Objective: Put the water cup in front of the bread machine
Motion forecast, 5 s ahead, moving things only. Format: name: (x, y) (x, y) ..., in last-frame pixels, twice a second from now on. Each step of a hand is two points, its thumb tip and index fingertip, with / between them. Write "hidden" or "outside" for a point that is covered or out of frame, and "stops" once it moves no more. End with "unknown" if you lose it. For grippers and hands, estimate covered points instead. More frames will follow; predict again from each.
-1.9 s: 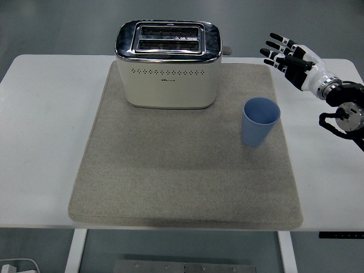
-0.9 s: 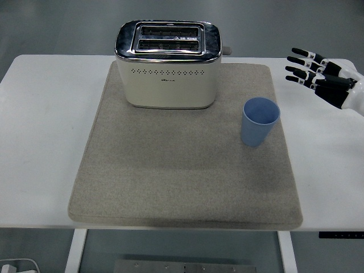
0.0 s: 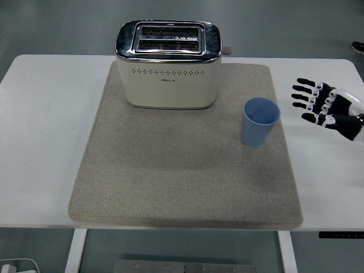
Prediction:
blue plastic cup: (259, 121) (258, 121) (256, 121) (256, 121) (256, 120) (254, 121) (250, 120) (231, 115) (200, 108) (177, 108) (156, 107)
black and white robot hand: (302, 116)/(297, 80) (278, 130)/(276, 93) (267, 134)/(266, 97) (261, 134)/(260, 98) (254, 132)/(255, 97) (246, 130)/(247, 96) (243, 126)/(243, 95) (224, 121)/(222, 90) (192, 115)/(191, 82) (168, 114)/(167, 82) (146, 113)/(146, 82)

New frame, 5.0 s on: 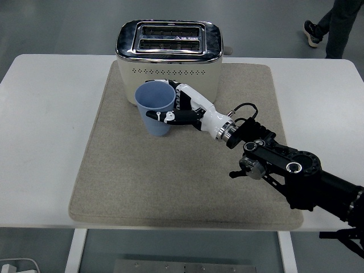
blue plastic cup: (156, 107) (163, 107) (167, 111) (170, 115) (169, 116) (168, 115) (168, 116) (170, 116) stops
black and white robot hand: (146, 113)/(146, 82) (153, 113)/(154, 83) (157, 116)/(158, 87) (160, 120)/(162, 91) (159, 121)/(165, 87) (158, 121)/(163, 86) (157, 122)/(162, 87) (162, 124)/(166, 88) (172, 124)/(176, 90) (187, 122)/(190, 88) (217, 112)/(220, 81)

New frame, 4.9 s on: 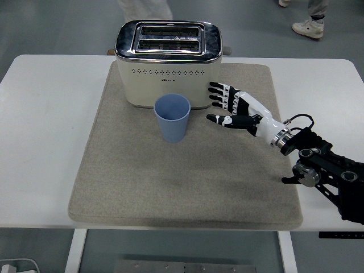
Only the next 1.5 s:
black and white robot hand: (207, 117)/(210, 84) (240, 102)/(244, 74) (248, 80)/(254, 65) (253, 68)/(260, 54)

